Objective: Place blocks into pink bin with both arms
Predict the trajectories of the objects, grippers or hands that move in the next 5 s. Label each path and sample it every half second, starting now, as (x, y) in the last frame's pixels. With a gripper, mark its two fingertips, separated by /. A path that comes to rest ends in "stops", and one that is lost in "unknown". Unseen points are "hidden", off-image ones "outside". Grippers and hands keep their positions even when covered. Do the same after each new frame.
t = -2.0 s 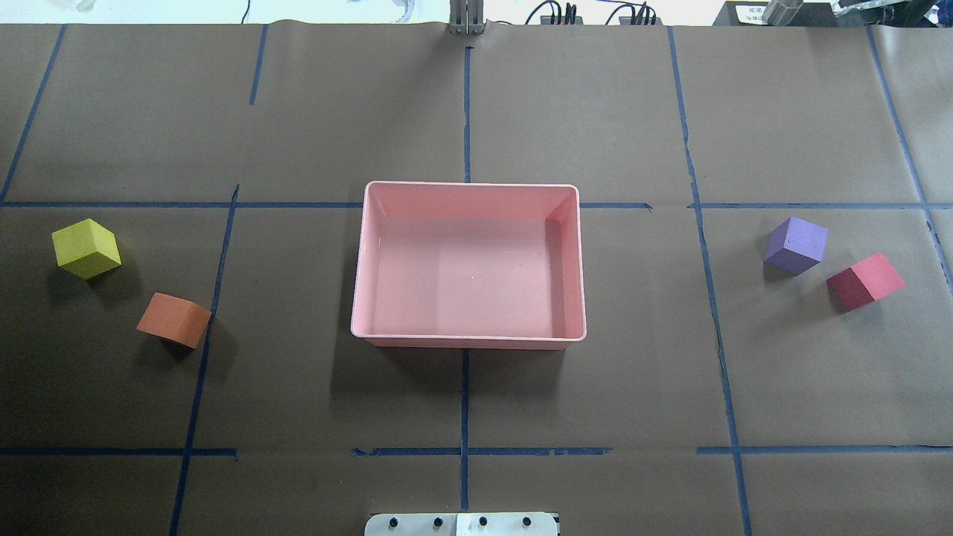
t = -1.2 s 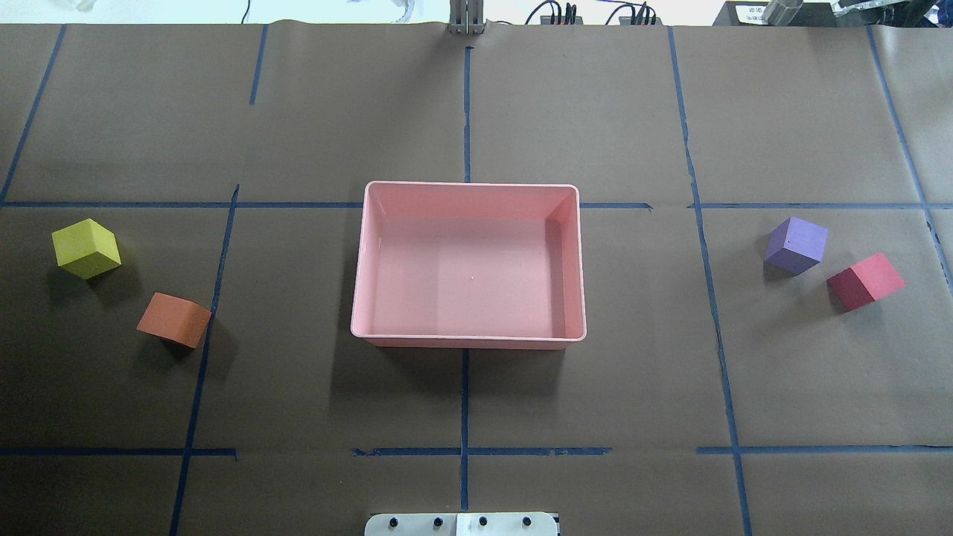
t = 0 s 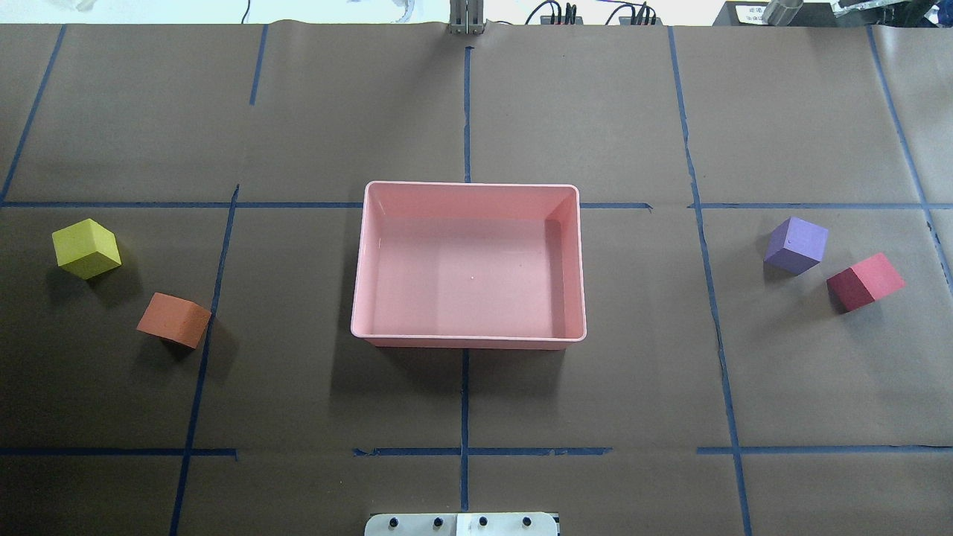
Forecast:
red block: (865, 281) (865, 281) (865, 281) (865, 281) (862, 279) (857, 276) (852, 273) (764, 267) (630, 273) (549, 284) (520, 292)
robot's left gripper: outside outside outside outside outside outside outside outside (44, 250)/(92, 260) (113, 261)/(160, 279) (141, 290)/(191, 309)
robot's right gripper: outside outside (915, 291)/outside (866, 287)/(910, 264) (845, 287)/(887, 262) (849, 290)/(885, 270) (835, 280)/(865, 265) (755, 255)/(792, 249) (594, 269)/(634, 272) (529, 278)/(569, 283) (509, 278)/(567, 284)

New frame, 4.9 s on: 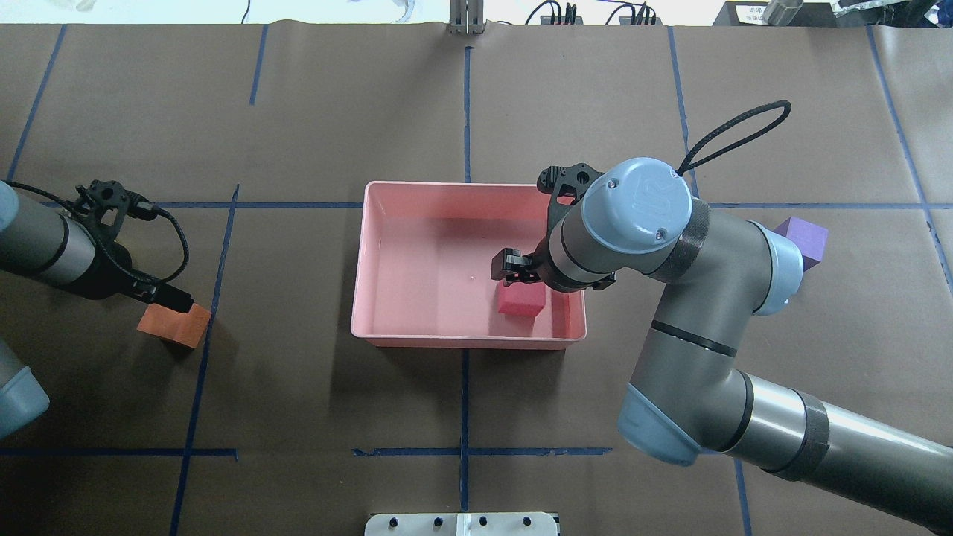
orange block: (174, 320) (174, 320) (184, 326) (242, 299) (348, 264) (411, 273) (411, 283) stops
purple block: (795, 246) hidden (795, 246) (795, 246) (795, 246) (795, 246) (795, 246) (795, 246) (794, 246) (775, 245) (687, 223)
robot's left gripper: (138, 286)/(187, 305) (148, 308)/(198, 324) (167, 325)/(204, 335) (226, 305)/(264, 309) (333, 264)/(374, 260) (397, 270)/(436, 267) (403, 285)/(456, 283) (404, 289)/(463, 288) (370, 284)/(433, 283) (270, 274)/(335, 279) (154, 254)/(215, 273)
robot's right gripper: (511, 279)/(564, 285) (520, 267)/(580, 274) (615, 240)/(675, 249) (717, 230)/(778, 230) (771, 225)/(833, 227) (791, 230)/(851, 236) (780, 231)/(836, 244) (777, 230)/(832, 248) (777, 237)/(830, 255) (761, 241)/(796, 253) (675, 211)/(711, 225)

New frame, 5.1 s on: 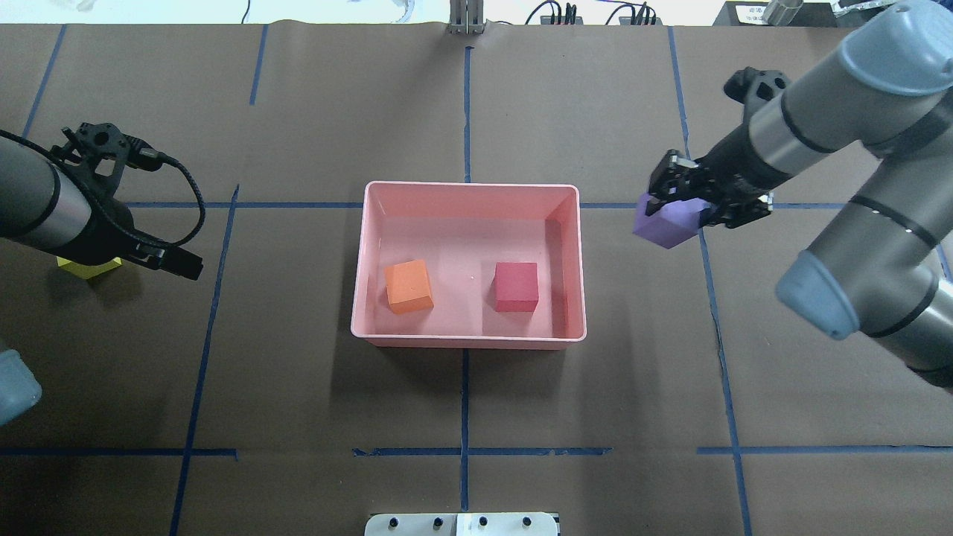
purple block: (669, 219) (529, 276) (468, 303) (459, 303) stops
yellow block: (86, 249) (86, 249) (86, 249) (86, 249) (86, 249) (86, 249) (86, 249) (86, 249) (92, 248) (106, 243) (181, 218)
robot's left gripper: (139, 251)/(199, 271) (87, 226)/(141, 249) (82, 218)/(129, 242) (83, 212)/(121, 243) (77, 218)/(101, 258) (73, 221)/(92, 263) (69, 224)/(87, 266) (67, 228)/(86, 270) (72, 227)/(91, 268) (94, 233)/(108, 256) (177, 204)/(199, 216)
robot's right gripper: (643, 215)/(680, 230) (502, 270)/(539, 287) (447, 294)/(483, 310) (438, 290)/(486, 310) (477, 270)/(537, 295) (526, 259)/(588, 282) (551, 256)/(614, 279) (636, 246)/(699, 264) (727, 232)/(791, 243) (741, 232)/(805, 242) (761, 228)/(826, 238)

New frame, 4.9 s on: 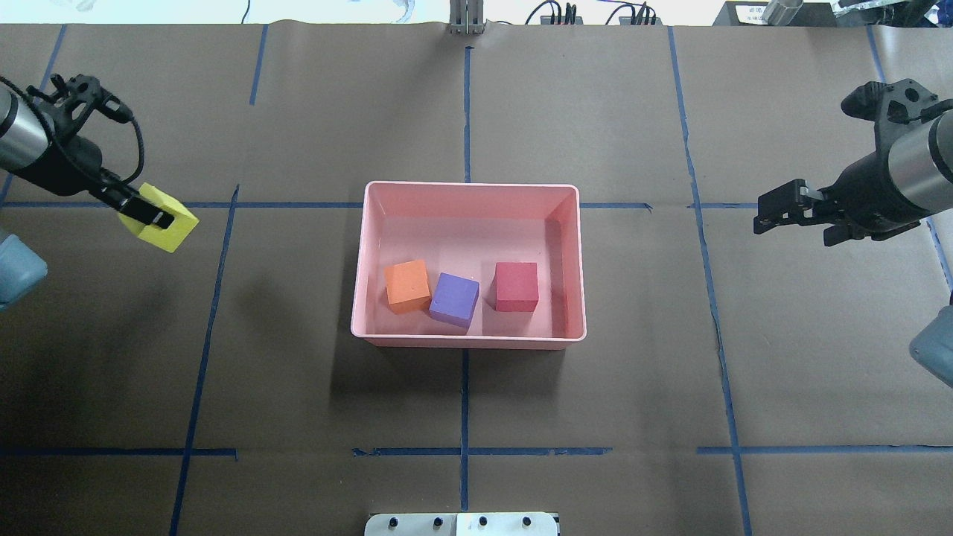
yellow block: (158, 217) (327, 219) (446, 240) (469, 230) (471, 248) (467, 254) stops
robot's left gripper: (157, 209)/(177, 224) (311, 212)/(341, 214) (429, 233)/(463, 233) (453, 224)/(487, 224) (456, 242)/(488, 242) (446, 249)/(481, 250) (422, 248)/(480, 249) (314, 258)/(373, 260) (63, 260)/(120, 279) outside outside
robot's right gripper: (758, 228)/(822, 239) (788, 228)/(853, 237) (837, 247)/(906, 258) (844, 254)/(914, 265) (840, 259)/(908, 269) (840, 264)/(907, 271) (839, 268)/(906, 274) (876, 253)/(943, 254) outside outside outside

